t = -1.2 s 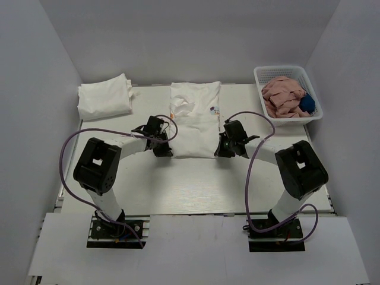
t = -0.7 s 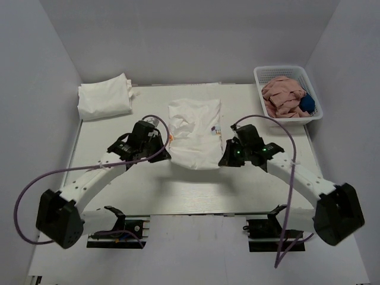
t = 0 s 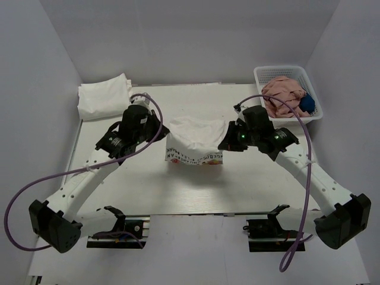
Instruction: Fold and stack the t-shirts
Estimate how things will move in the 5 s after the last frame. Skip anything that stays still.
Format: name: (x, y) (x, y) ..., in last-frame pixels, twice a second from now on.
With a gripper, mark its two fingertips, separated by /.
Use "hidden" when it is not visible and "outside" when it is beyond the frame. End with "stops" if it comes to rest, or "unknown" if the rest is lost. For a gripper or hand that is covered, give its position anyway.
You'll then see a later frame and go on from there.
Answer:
white t-shirt with cartoon print: (195, 141) (196, 137) (196, 134) (195, 132) (195, 134) (195, 134) (195, 134) (194, 135) stops
robot's left gripper: (168, 130)/(168, 130) (169, 107)/(169, 107) (170, 104)/(170, 104) (165, 107)/(174, 103) (164, 116)/(179, 111) (169, 122)/(182, 119) (182, 126)/(195, 125) (177, 150)/(191, 148) (174, 128)/(189, 124) (169, 120)/(183, 114) (167, 116)/(182, 111)
robot's right gripper: (219, 147)/(219, 147) (222, 127)/(222, 127) (220, 118)/(220, 118) (209, 110)/(222, 116) (209, 109)/(223, 113) (207, 109)/(220, 110) (200, 111)/(211, 112) (195, 115)/(205, 117) (199, 123)/(209, 122) (201, 145)/(209, 149) (203, 139)/(213, 140)

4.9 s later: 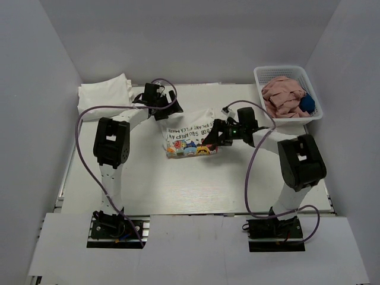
white t-shirt with cartoon print: (191, 134) (192, 134) (194, 134) (189, 132) (163, 115) (136, 97) (119, 82) (110, 83) (106, 89) (104, 91) (104, 91)
robot's left gripper: (168, 117)/(182, 111) (158, 138)/(173, 134) (172, 132)/(177, 131) (172, 127)/(172, 127) (149, 95)/(149, 95) (127, 77)/(127, 77) (110, 60)/(110, 60) (97, 69)/(97, 69) (84, 78)/(89, 78) (75, 74)/(94, 74) (126, 104)/(145, 101)
robot's right gripper: (203, 142)/(212, 144) (209, 140)/(219, 137) (213, 141)/(225, 140) (224, 136)/(239, 135) (229, 134)/(245, 134) (231, 130)/(247, 130) (227, 126)/(243, 127) (226, 124)/(241, 125) (222, 122)/(238, 124) (221, 120)/(235, 122) (227, 127)/(242, 127)

